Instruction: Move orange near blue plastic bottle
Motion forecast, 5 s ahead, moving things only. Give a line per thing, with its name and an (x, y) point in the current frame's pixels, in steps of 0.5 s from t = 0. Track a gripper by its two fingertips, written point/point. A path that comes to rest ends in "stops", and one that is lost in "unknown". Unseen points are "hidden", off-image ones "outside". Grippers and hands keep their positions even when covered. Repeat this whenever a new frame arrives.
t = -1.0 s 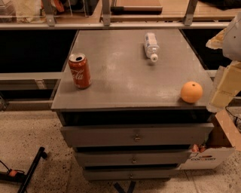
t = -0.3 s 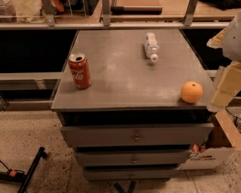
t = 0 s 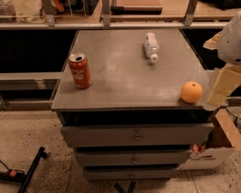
orange: (192, 92) (192, 92) (192, 92) (192, 92) (192, 92) (192, 92) (192, 93) (193, 91) (193, 89) (191, 73) (187, 60)
robot gripper with yellow fingers: (208, 108)/(205, 46) (202, 109)/(198, 53) (198, 111)/(195, 60) (196, 114)/(195, 67) (193, 111)/(193, 77) (190, 106)/(191, 85) (190, 106)/(192, 86) (191, 105)/(192, 85) (191, 102)/(192, 82) (188, 86)/(190, 66) (183, 73)/(186, 54)

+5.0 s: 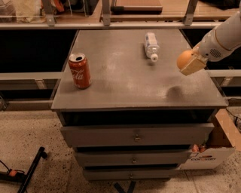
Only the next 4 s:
orange: (187, 60) (179, 52) (173, 47) (171, 48) (172, 48) (171, 49) (169, 49) (169, 50) (167, 52)
robot gripper with yellow fingers: (183, 73)/(186, 54) (175, 64)/(178, 47) (169, 59)/(173, 42) (167, 59)/(172, 43) (168, 58)/(172, 43) (167, 58)/(171, 44) (165, 59)/(170, 44) (164, 61)/(172, 43) (161, 68)/(177, 38)

